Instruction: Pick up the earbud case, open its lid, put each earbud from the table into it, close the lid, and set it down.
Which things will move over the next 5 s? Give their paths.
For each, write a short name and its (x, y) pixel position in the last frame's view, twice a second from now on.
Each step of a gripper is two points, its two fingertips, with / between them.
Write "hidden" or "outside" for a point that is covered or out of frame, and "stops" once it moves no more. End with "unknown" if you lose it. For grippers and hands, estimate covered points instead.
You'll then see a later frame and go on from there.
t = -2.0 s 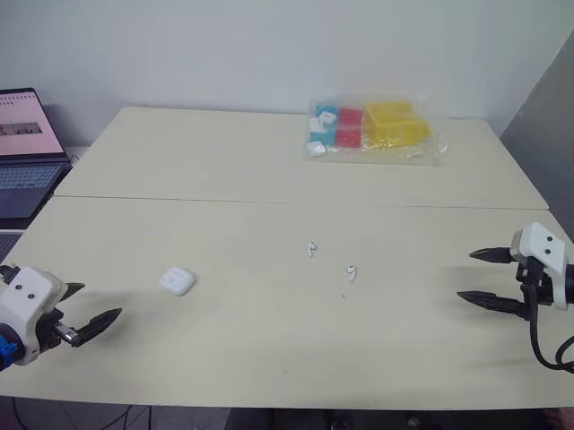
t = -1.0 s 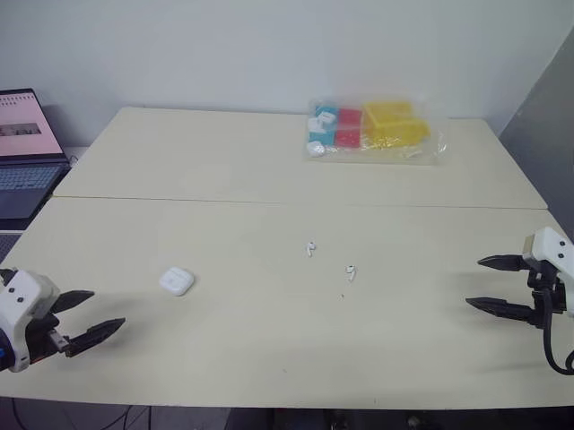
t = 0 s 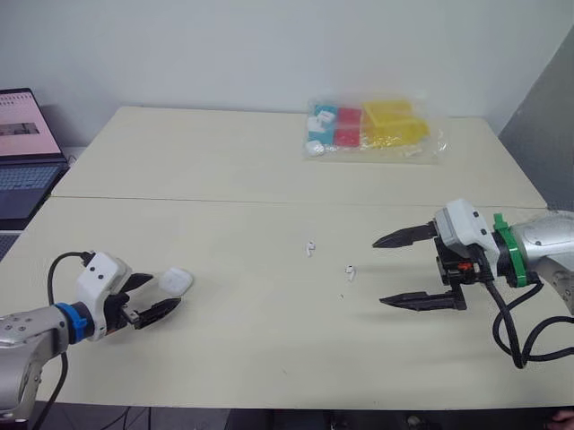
white earbud case: (178, 281) (178, 281) (201, 277) (258, 265) (312, 257) (321, 255) (324, 253) (333, 257) (361, 249) (354, 259) (347, 262)
left gripper: (153, 276)/(181, 299) (165, 270)/(190, 291) (193, 262)/(215, 286) (253, 250)/(269, 279) (313, 240)/(319, 275) (322, 237)/(325, 273) (322, 234)/(328, 271) (310, 234)/(321, 276) (306, 248)/(318, 287) (328, 245)/(341, 286) (336, 246)/(346, 282)
right gripper: (372, 245)/(379, 300) (359, 247)/(369, 301) (357, 247)/(363, 297) (363, 245)/(357, 285) (338, 255)/(323, 282) (330, 254)/(312, 271) (332, 254)/(321, 262) (341, 255)/(332, 266) (367, 241)/(363, 259) (357, 247)/(356, 266) (348, 251)/(350, 271)

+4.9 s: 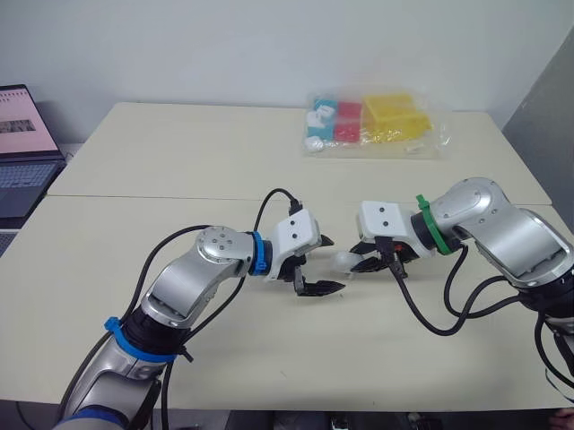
white earbud case: (348, 262) (345, 263) (344, 264) (336, 262) (332, 255) (327, 254) (309, 248) (290, 241) (284, 238) stops
white earbud: (351, 272) (351, 272) (351, 272) (351, 272) (351, 272) (351, 272) (351, 272) (351, 272) (351, 272) (351, 272) (371, 278)
left gripper: (335, 244)/(346, 286) (339, 253)/(345, 271) (336, 256)/(344, 272) (328, 257)/(337, 271) (324, 253)/(334, 265) (320, 253)/(329, 265) (300, 248)/(310, 260) (281, 244)/(292, 255) (276, 241)/(287, 251) stops
right gripper: (349, 251)/(350, 271) (347, 252)/(349, 272) (351, 248)/(354, 272) (360, 226)/(366, 272) (338, 217)/(338, 270) (339, 214)/(336, 261) (355, 216)/(342, 256) (370, 218)/(347, 250) (352, 247)/(331, 265) (348, 261)/(331, 272) (367, 270)/(356, 281)

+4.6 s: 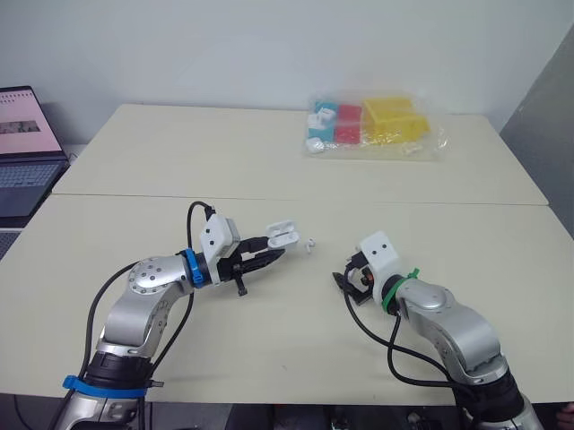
white earbud case: (283, 236) (282, 241) (282, 246) (281, 251) (281, 251) (286, 252) (288, 253) (289, 253) (289, 254) (297, 237) (303, 228)
white earbud: (351, 272) (377, 279) (403, 286) (423, 292) (423, 289) (423, 288) (423, 288) (423, 288) (419, 287) (340, 221) (313, 205)
left gripper: (274, 239)/(285, 250) (274, 245)/(285, 255) (274, 250)/(285, 261) (274, 254)/(284, 265) (274, 254)/(284, 266) (278, 256)/(289, 267) (279, 257)/(290, 267) (280, 257)/(290, 268) (280, 257)/(291, 268) (290, 241)/(301, 251) (296, 233)/(308, 242)
right gripper: (348, 262)/(332, 273) (371, 272)/(363, 283) (395, 282)/(393, 292) (415, 288)/(420, 301) (421, 274)/(433, 305) (410, 268)/(414, 300) (409, 271)/(411, 297) (412, 276)/(415, 295) (413, 282)/(414, 292) (335, 214)/(332, 226) (311, 197)/(304, 209)

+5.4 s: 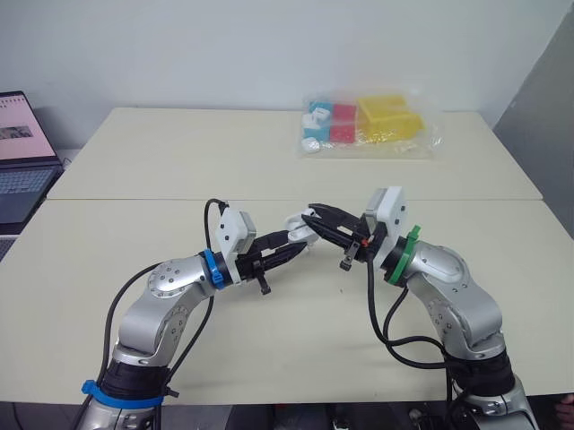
white earbud case: (302, 228) (302, 228) (297, 226) (291, 224) (285, 222) (284, 221) (282, 219) (281, 219) (283, 224) (283, 227) (283, 229)
white earbud: (309, 214) (310, 220) (305, 221) (300, 222) (294, 222) (292, 220) (290, 218) (289, 218) (291, 223) (291, 226) (291, 228)
white earbud: (310, 248) (310, 248) (310, 248) (310, 248) (310, 248) hidden hidden hidden (397, 288) (401, 289) (406, 292)
left gripper: (296, 233)/(308, 242) (296, 233)/(308, 243) (290, 231)/(302, 241) (285, 229)/(296, 239) (279, 227)/(291, 236) (277, 225)/(289, 235) (275, 223)/(287, 233) (274, 223)/(286, 233) (276, 228)/(287, 238) (276, 231)/(288, 241) (276, 233)/(288, 243)
right gripper: (309, 205)/(300, 216) (310, 211)/(303, 222) (326, 222)/(317, 243) (343, 232)/(331, 263) (359, 243)/(344, 284) (339, 241)/(327, 270) (319, 239)/(310, 256) (314, 243)/(307, 252) (366, 272)/(365, 282) (391, 277)/(392, 295) (399, 266)/(401, 296)

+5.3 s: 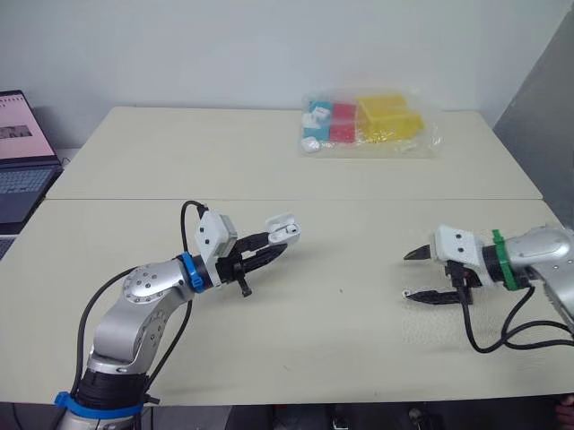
white earbud case: (283, 230) (285, 232) (287, 233) (289, 234) (293, 231) (296, 222) (299, 213) stops
white earbud: (409, 294) hidden hidden hidden hidden hidden (297, 201) (293, 200) (290, 206) stops
left gripper: (276, 235)/(288, 245) (279, 236)/(291, 246) (281, 237)/(292, 247) (282, 238)/(294, 248) (286, 235)/(298, 245) (290, 226)/(302, 236) (293, 217)/(306, 227) stops
right gripper: (404, 259)/(405, 297) (400, 266)/(402, 303) (400, 274)/(404, 308) (404, 283)/(410, 306) (389, 274)/(391, 285) (347, 237)/(345, 249) (306, 200)/(299, 213) (293, 192)/(285, 204) (290, 200)/(283, 210) (291, 201)/(274, 221) (295, 198)/(268, 230)

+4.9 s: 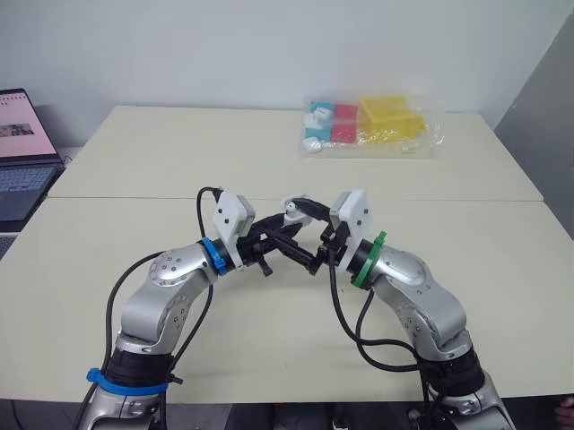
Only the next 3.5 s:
white earbud case: (297, 211) (298, 210) (308, 220) (311, 226) (315, 232) (315, 241) (312, 252) (309, 263)
white earbud: hidden (306, 208) (317, 219) hidden hidden hidden hidden hidden
white earbud: (291, 209) (294, 212) (304, 223) hidden hidden hidden hidden hidden
left gripper: (291, 215)/(303, 224) (291, 214)/(303, 224) (300, 224)/(311, 235) (304, 227)/(315, 238) (307, 231)/(318, 242) (296, 240)/(309, 254) (276, 252)/(291, 272) (255, 264)/(273, 289)
right gripper: (291, 200)/(265, 230) (310, 193)/(281, 227) (342, 150)/(325, 178) (336, 184)/(325, 204) (331, 219)/(325, 229) (336, 239)/(334, 246) (349, 249)/(348, 259) (362, 259)/(362, 271)

